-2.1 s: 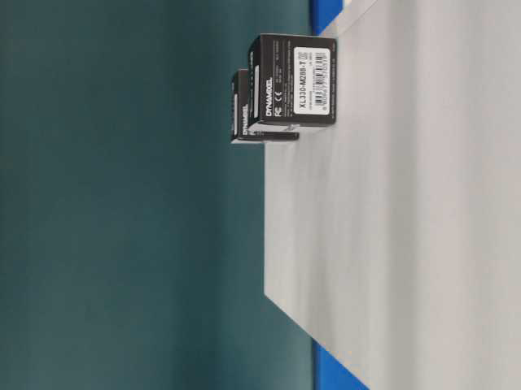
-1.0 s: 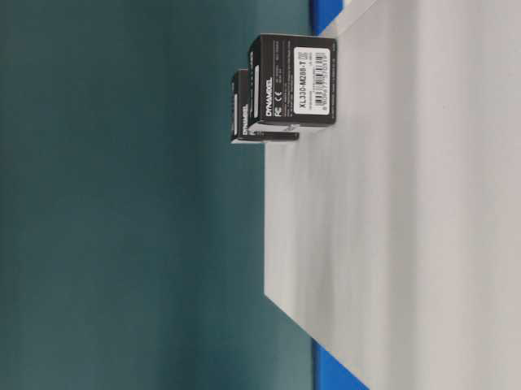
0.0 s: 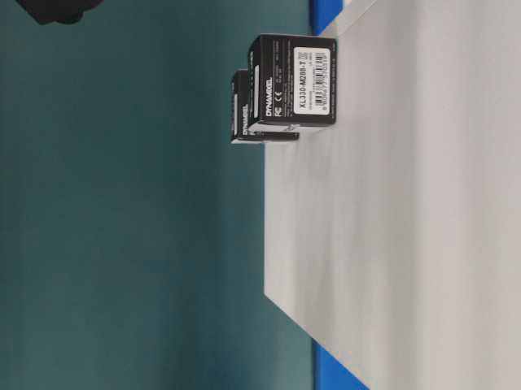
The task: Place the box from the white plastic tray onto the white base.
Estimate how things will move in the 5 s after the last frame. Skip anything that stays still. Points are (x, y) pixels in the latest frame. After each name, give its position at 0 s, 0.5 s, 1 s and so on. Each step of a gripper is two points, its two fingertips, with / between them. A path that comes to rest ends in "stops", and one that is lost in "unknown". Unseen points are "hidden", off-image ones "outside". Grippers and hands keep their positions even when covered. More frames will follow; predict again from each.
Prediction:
black Dynamixel box: hidden hidden hidden hidden hidden hidden hidden (234, 13) (280, 29) (319, 44) (332, 47)
black robot gripper: outside outside outside outside outside outside outside outside outside (338, 28)/(298, 64) (352, 31)/(309, 65)

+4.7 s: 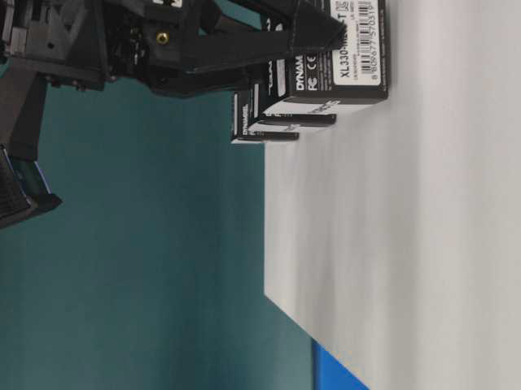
black Dynamixel box: (326, 49) (336, 46) stops
black robot gripper: (346, 35)/(304, 68) (357, 28)/(313, 63) (362, 32)/(317, 66) (368, 35)/(314, 71) (374, 39)/(310, 76) (293, 54)/(250, 88) (107, 72)/(116, 97) (0, 45)/(21, 73) outside outside outside

